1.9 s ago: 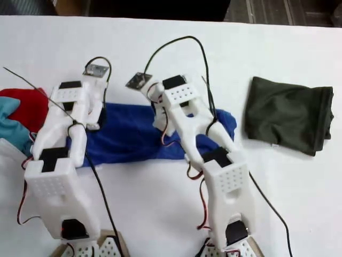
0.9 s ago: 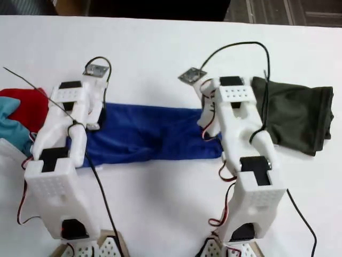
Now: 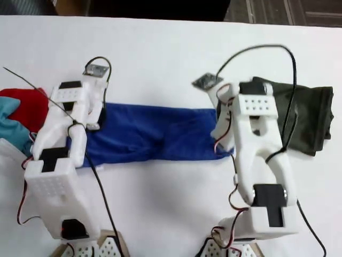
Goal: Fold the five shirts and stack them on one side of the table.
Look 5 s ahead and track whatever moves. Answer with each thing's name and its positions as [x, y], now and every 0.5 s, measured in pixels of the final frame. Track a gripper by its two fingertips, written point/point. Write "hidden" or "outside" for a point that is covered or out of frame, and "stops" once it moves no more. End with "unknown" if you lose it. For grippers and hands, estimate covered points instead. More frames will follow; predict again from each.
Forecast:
blue shirt: [149, 134] [149, 134] [149, 134] [149, 134] [149, 134] [149, 134] [149, 134] [155, 133] [161, 132] [168, 131] [174, 131]
left gripper: [85, 130]/[93, 129] [85, 130]/[93, 129] [77, 129]/[85, 128] [68, 127]/[76, 127] [64, 138]/[87, 138] [59, 138]/[84, 136] [69, 140]/[84, 139] [90, 132]/[101, 133] [112, 122]/[121, 123] [134, 112]/[141, 113] [159, 114]/[165, 116]
right gripper: [229, 142]/[234, 139] [239, 148]/[244, 145] [240, 161]/[245, 158] [241, 174]/[246, 171] [242, 179]/[247, 176] [242, 179]/[247, 176] [242, 179]/[247, 176] [245, 180]/[250, 177] [248, 180]/[254, 177] [252, 181]/[257, 178] [253, 181]/[258, 178]

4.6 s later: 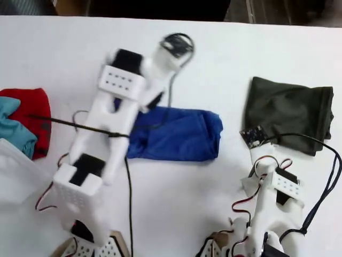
blue shirt: [169, 131] [175, 131] [181, 131] stops
left gripper: [139, 110]/[145, 111] [165, 115]/[170, 117] [190, 120]/[194, 123] [199, 122]/[201, 131] [112, 83]/[125, 86] [32, 103]/[46, 102] [15, 145]/[29, 143] [32, 165]/[44, 162] [36, 169]/[47, 165] stops
right gripper: [253, 181]/[258, 178] [253, 181]/[258, 178] [253, 181]/[258, 178] [253, 181]/[258, 178] [253, 181]/[258, 178] [256, 174]/[261, 171] [237, 132]/[242, 129] [187, 123]/[192, 120] [173, 127]/[178, 123] [183, 146]/[189, 143] [167, 125]/[172, 121]

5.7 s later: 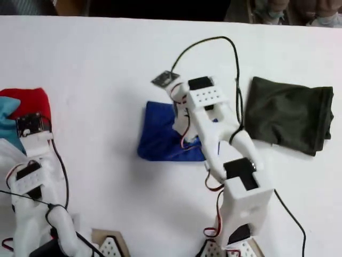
blue shirt: [183, 132] [183, 134] [184, 136] [185, 138] [191, 141] stops
right gripper: [193, 139]/[201, 132] [193, 140]/[199, 134] [192, 140]/[198, 136] [192, 141]/[197, 138] [217, 143]/[222, 140] [203, 132]/[209, 128] [194, 161]/[200, 157] [219, 138]/[225, 134] [233, 124]/[242, 118] [227, 123]/[238, 114] [226, 122]/[237, 114]

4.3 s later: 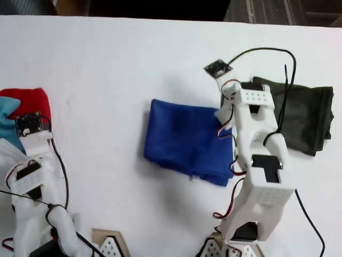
blue shirt: [190, 141] [190, 141] [190, 141] [191, 140] [193, 135] [194, 128] [193, 129] [192, 130] [192, 131] [190, 132] [189, 133]
right gripper: [227, 123]/[239, 114] [226, 122]/[238, 114] [226, 122]/[237, 114] [226, 120]/[233, 115] [229, 108]/[234, 105] [227, 97]/[232, 94] [217, 101]/[225, 96] [180, 142]/[188, 136] [175, 145]/[182, 139] [179, 137]/[186, 131] [183, 129]/[191, 123]

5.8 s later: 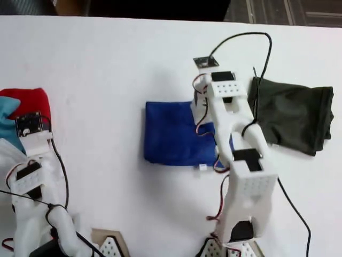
blue shirt: [189, 133] [190, 133] [191, 133] [218, 126] [246, 117] [273, 108] [286, 105] [288, 108] [289, 109] stops
right gripper: [206, 123]/[224, 117] [209, 127]/[226, 122] [212, 125]/[218, 123] [235, 114]/[240, 112] [263, 108]/[269, 107] [291, 102]/[297, 101] [306, 101]/[312, 101] [314, 101]/[321, 102] [320, 105]/[328, 107] [318, 119]/[325, 121] [304, 115]/[311, 116]

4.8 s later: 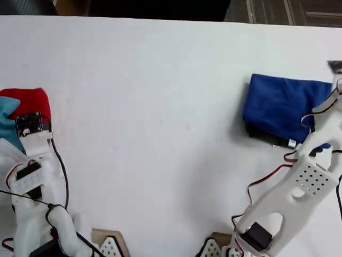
white shirt: [17, 174] [17, 174] [17, 174] [17, 174] [17, 174] [17, 176] [16, 180] [12, 188] [9, 177] [27, 128] [56, 115]
left gripper: [36, 169]/[48, 165] [36, 169]/[48, 165] [31, 169]/[43, 164] [19, 171]/[30, 160] [6, 173]/[18, 156] [2, 184]/[16, 170] [6, 199]/[20, 192] [10, 200]/[17, 197] [14, 184]/[20, 181] [69, 126]/[78, 127] [103, 109]/[112, 114]
right gripper: [317, 122]/[324, 123] [278, 117]/[285, 118] [242, 132]/[248, 132] [224, 148]/[231, 146] [207, 164]/[213, 161] [200, 171]/[206, 167] [200, 171]/[206, 167] [200, 171]/[205, 167] [201, 170]/[206, 167] [204, 167]/[209, 164] [205, 167]/[211, 163]

